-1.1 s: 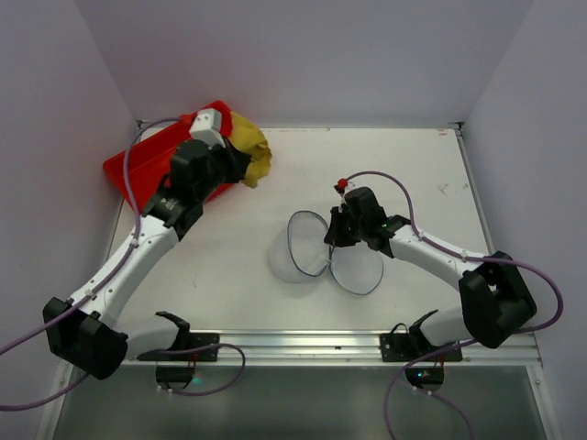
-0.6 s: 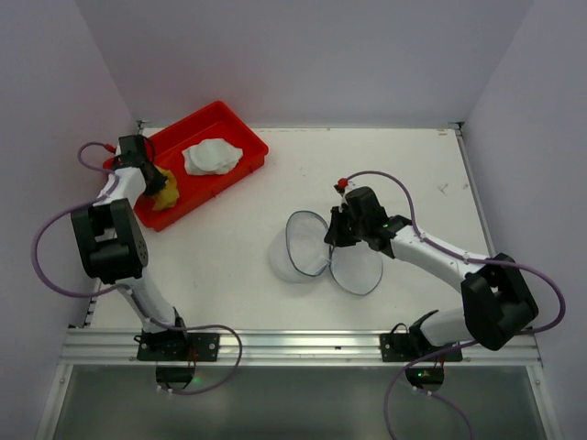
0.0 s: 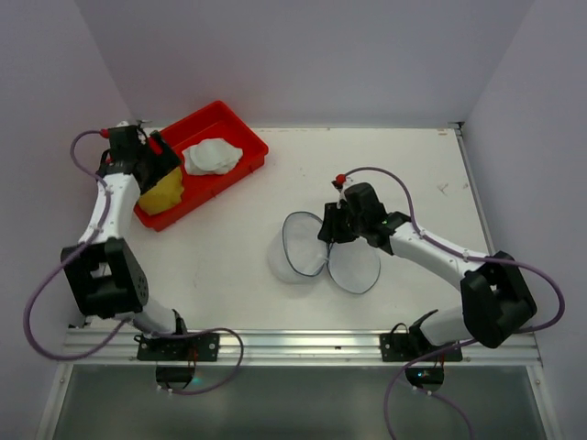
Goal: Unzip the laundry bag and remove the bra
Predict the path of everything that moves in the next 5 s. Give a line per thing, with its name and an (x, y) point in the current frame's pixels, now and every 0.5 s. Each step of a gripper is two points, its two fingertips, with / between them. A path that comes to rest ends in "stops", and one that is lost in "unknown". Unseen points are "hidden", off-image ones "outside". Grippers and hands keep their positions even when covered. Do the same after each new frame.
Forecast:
white mesh laundry bag: (321, 254) (323, 255) (320, 256) (314, 257) (306, 255) (305, 252) (297, 242) (298, 249) (302, 255) (303, 261) (310, 260)
robot's left gripper: (158, 182)/(182, 163) (249, 249)/(273, 245) (261, 256)/(277, 253) (265, 251)/(271, 250) (257, 252)/(261, 251) (258, 251)/(259, 251) (267, 247)/(267, 247) (276, 253)/(277, 253) (281, 257)/(281, 257) (272, 266)/(279, 263) (237, 252)/(263, 241)
robot's right gripper: (319, 236)/(328, 235) (322, 221)/(348, 222) (359, 250)/(386, 262) (354, 258)/(377, 270) (345, 258)/(359, 265) (359, 255)/(359, 255) (328, 226)/(329, 226) (287, 236)/(287, 236) (275, 239)/(275, 239) (278, 249)/(279, 249) (272, 246)/(286, 246)

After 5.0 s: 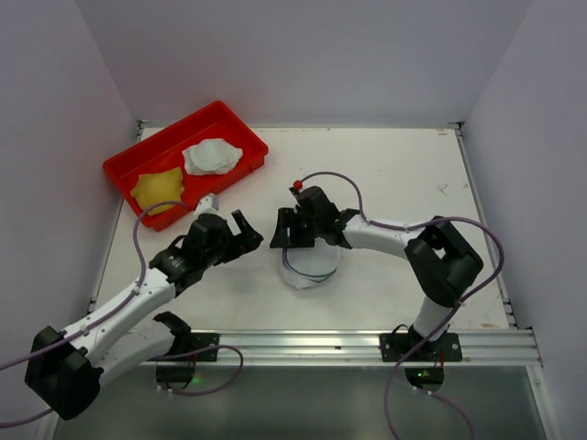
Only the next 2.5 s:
robot's left gripper: (234, 248)/(260, 237) (214, 220)/(243, 209) (176, 202)/(210, 193) (97, 222)/(138, 212) (95, 245)/(135, 235) (100, 247)/(139, 236)
robot's right gripper: (272, 245)/(287, 245) (277, 206)/(306, 202) (398, 166)/(434, 175) (467, 222)/(507, 227) (460, 234)/(499, 237) (450, 232)/(489, 233)

